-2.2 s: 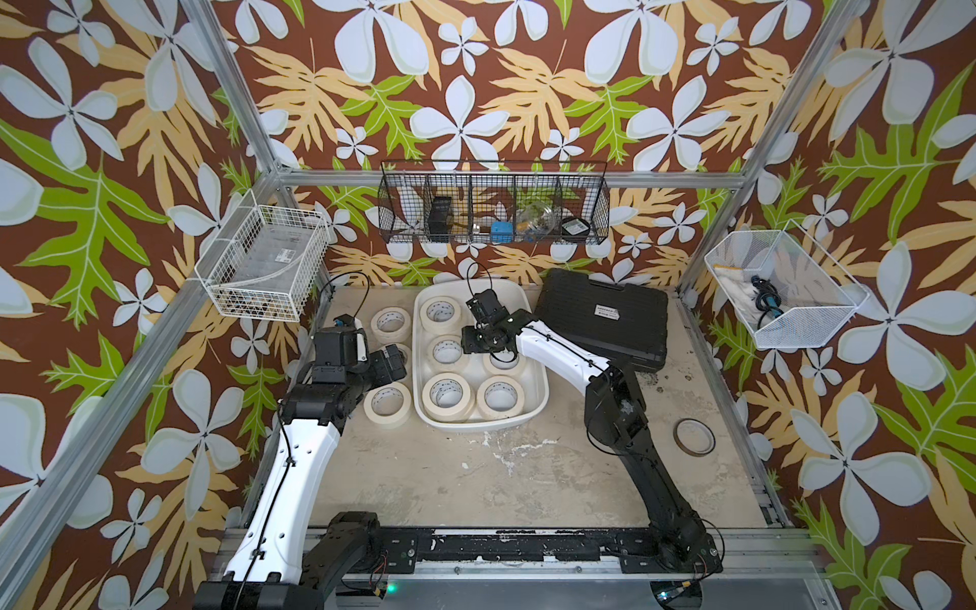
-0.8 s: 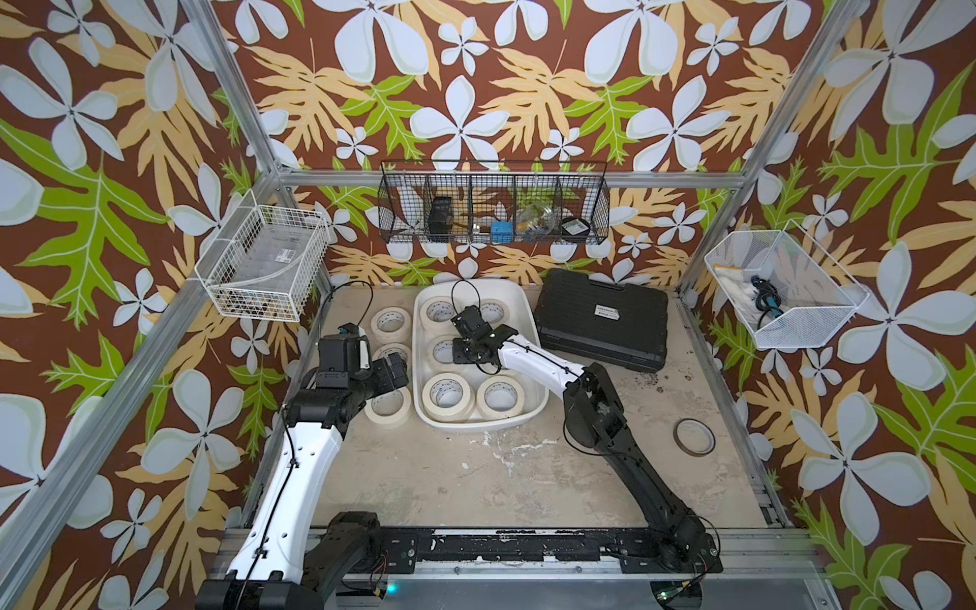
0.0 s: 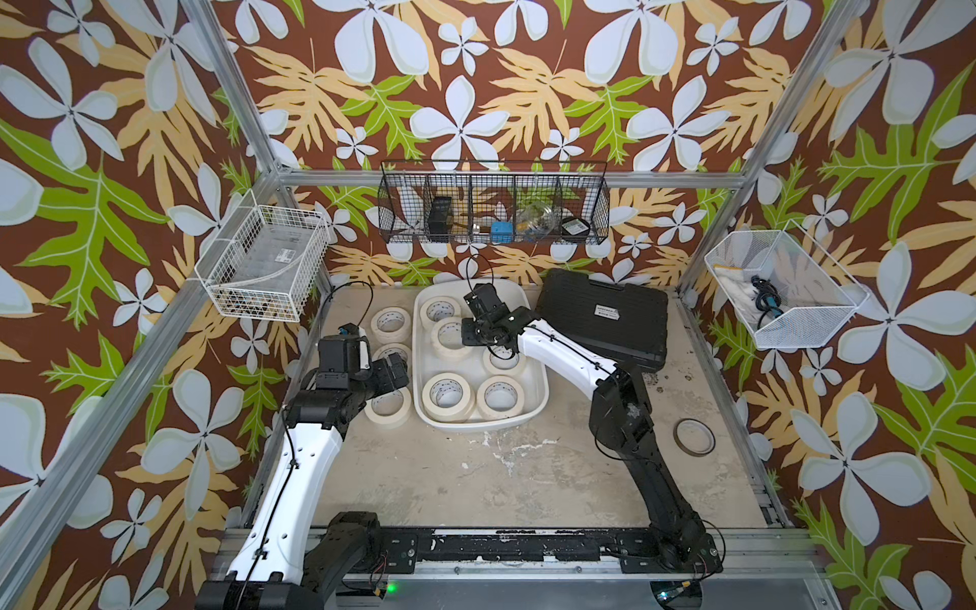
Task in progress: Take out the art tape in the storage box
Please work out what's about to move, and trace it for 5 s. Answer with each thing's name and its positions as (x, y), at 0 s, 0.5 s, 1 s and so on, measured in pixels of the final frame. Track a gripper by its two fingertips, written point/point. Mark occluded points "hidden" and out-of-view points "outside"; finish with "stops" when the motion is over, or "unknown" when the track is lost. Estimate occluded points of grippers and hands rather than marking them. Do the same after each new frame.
cream masking tape roll: (450, 337) (468, 333) (482, 365) (483, 377) (482, 383) (464, 389) (423, 406) (394, 430) (388, 447) stops
left gripper: (401, 357)/(407, 381) (413, 355)/(419, 380) (466, 361)/(465, 388) (476, 367)/(473, 394) (479, 373)/(475, 395) (455, 388)/(454, 397) (412, 409)/(413, 417) (386, 433)/(390, 440) (380, 452)/(386, 458) (375, 461)/(382, 467) (371, 460)/(381, 467)
right gripper: (464, 332)/(464, 342) (483, 328)/(483, 337) (495, 359)/(496, 369) (495, 371)/(497, 380) (494, 375)/(498, 387) (495, 365)/(503, 391) (501, 359)/(511, 385) (507, 359)/(516, 385) stops

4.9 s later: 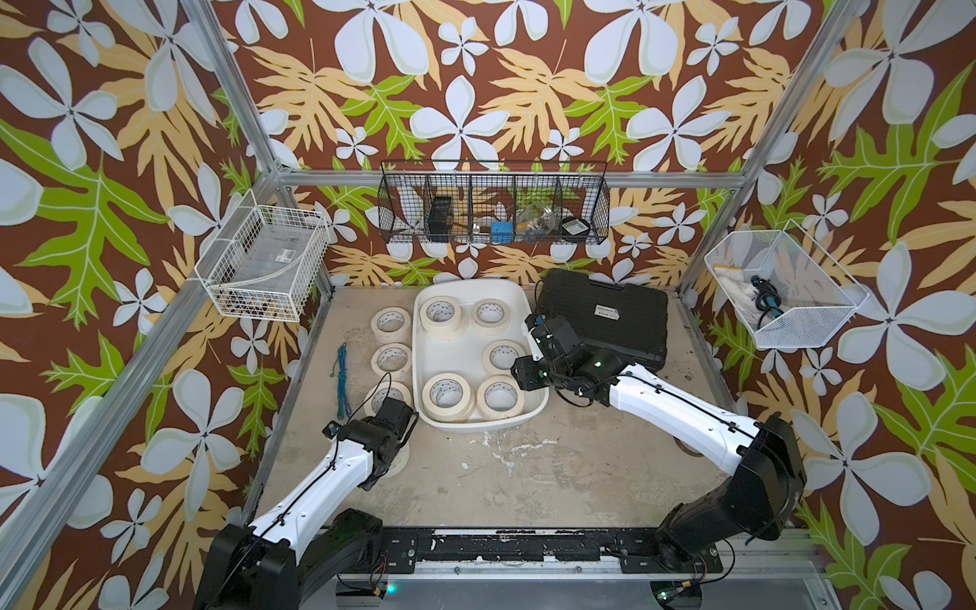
cream masking tape roll: (500, 396) (500, 396) (500, 396) (500, 396) (500, 396) (500, 396) (502, 392) (509, 375) (506, 378) stops
left gripper: (372, 461)/(380, 467) (368, 443)/(389, 453) (374, 405)/(396, 416) (385, 390)/(405, 403) (400, 387)/(414, 406) (416, 383)/(423, 408) (427, 380)/(430, 407) (468, 361)/(465, 392) (506, 366)/(503, 395) (502, 380)/(499, 395) (497, 384)/(496, 393)
right gripper: (512, 363)/(520, 389) (511, 361)/(520, 386) (507, 355)/(516, 380) (504, 358)/(513, 380) (506, 371)/(514, 390) (508, 384)/(515, 399) (515, 387)/(518, 396) (522, 369)/(525, 378) (518, 372)/(522, 381) (522, 374)/(525, 383) (520, 364)/(525, 390)

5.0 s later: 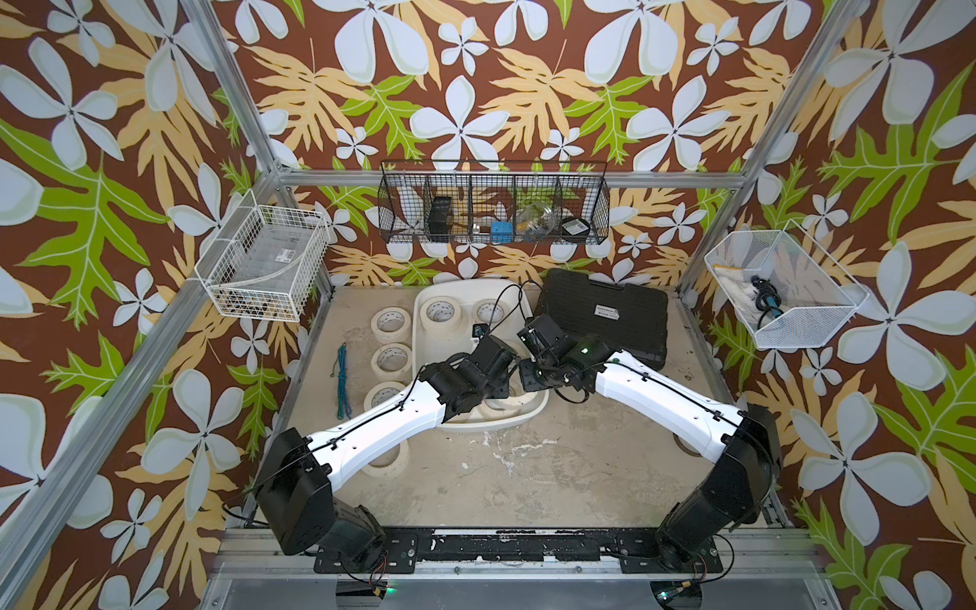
cream masking tape roll: (508, 384) (506, 388) (504, 391) (487, 423) (478, 445) (471, 458) (456, 464) (439, 462) stops
left gripper: (497, 384)/(496, 393) (494, 388)/(492, 397) (490, 391)/(489, 400) (472, 424)/(471, 434) (462, 445)/(460, 454) (456, 458)/(456, 468) (443, 465)/(445, 474) (425, 465)/(430, 473) (421, 463)/(427, 471) (421, 452)/(431, 467) (426, 421)/(440, 439)
right gripper: (520, 364)/(525, 390) (526, 358)/(532, 383) (531, 351)/(540, 377) (536, 349)/(545, 375) stops

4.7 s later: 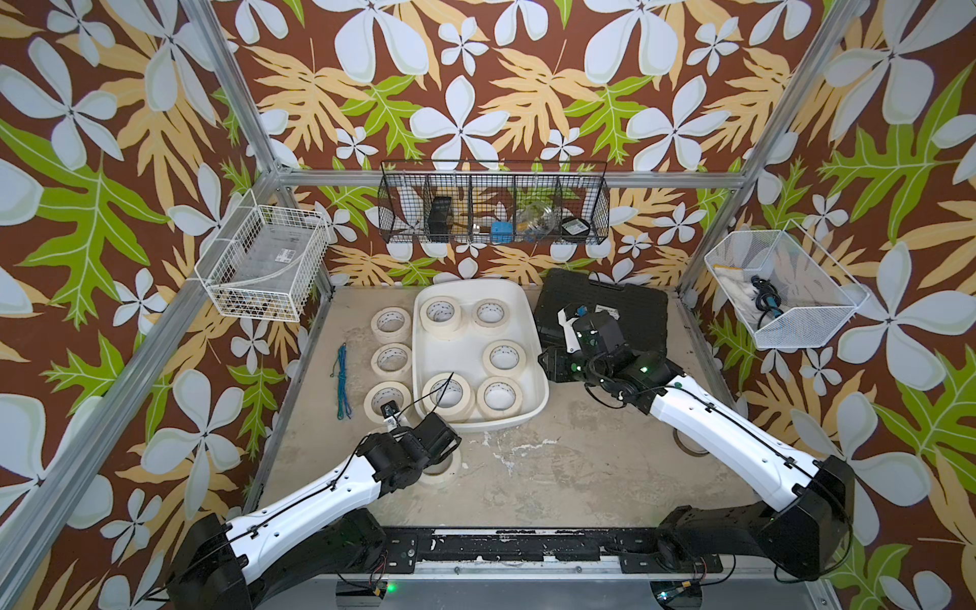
cream masking tape roll: (447, 395) (447, 395) (447, 395) (447, 395) (447, 395) (453, 390) (471, 409) (489, 428) (498, 444) (493, 455) (490, 463)
left gripper: (422, 445)/(435, 465) (429, 404)/(444, 421) (432, 393)/(441, 409) (435, 381)/(438, 396) (432, 386)/(442, 395) (435, 387)/(442, 393) (454, 407)/(458, 415) (473, 427)/(474, 436) (483, 444)/(483, 453) (479, 456)/(480, 465) (476, 465)/(479, 474)

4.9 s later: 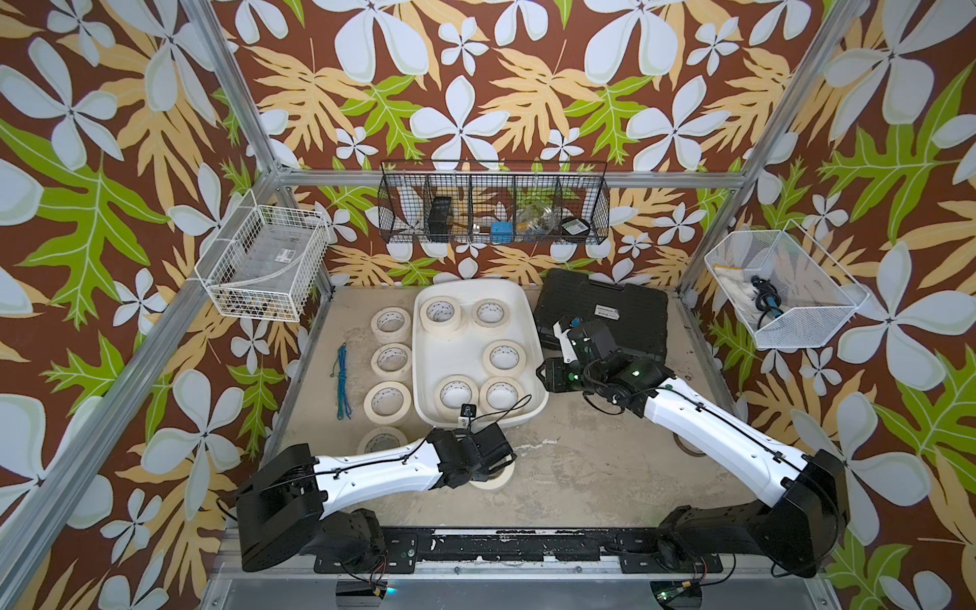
left gripper: (476, 465)/(479, 474) (477, 464)/(480, 473) (476, 459)/(483, 476) (494, 439)/(494, 463) (480, 389)/(481, 411) (450, 384)/(464, 392) (442, 398)/(458, 401) (440, 394)/(455, 398) (440, 396)/(454, 400) (442, 394)/(451, 399) (437, 384)/(445, 389)
right gripper: (537, 368)/(547, 392) (538, 368)/(549, 392) (540, 368)/(550, 392) (541, 368)/(552, 392) (542, 368)/(552, 392) (543, 369)/(554, 393) (543, 369)/(554, 393) (543, 369)/(554, 393) (544, 368)/(555, 391) (543, 368)/(554, 390) (510, 361)/(521, 384)

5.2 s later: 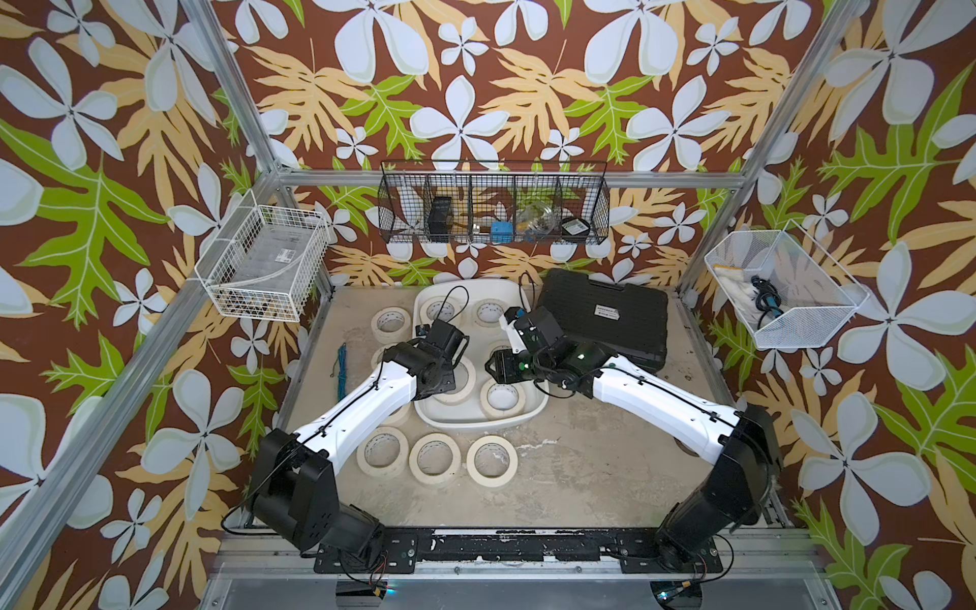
cream masking tape roll: (453, 380) (456, 384) (458, 385) (461, 383) (491, 358) (565, 362) (573, 372) stops
left gripper: (439, 384)/(447, 390) (442, 387)/(450, 393) (446, 384)/(453, 395) (451, 374)/(457, 395) (445, 358)/(453, 381) (449, 361)/(457, 384) (450, 363)/(458, 386) (450, 364)/(458, 387) (447, 355)/(457, 374) (441, 338)/(455, 348) (436, 325)/(454, 329)
right gripper: (486, 361)/(497, 384) (475, 365)/(481, 387) (469, 370)/(473, 387) (473, 374)/(476, 383) (503, 353)/(506, 362) (579, 357)/(579, 366) (586, 366)/(587, 375) (579, 368)/(581, 378) (580, 367)/(581, 379) (586, 362)/(587, 379) (590, 358)/(592, 380)

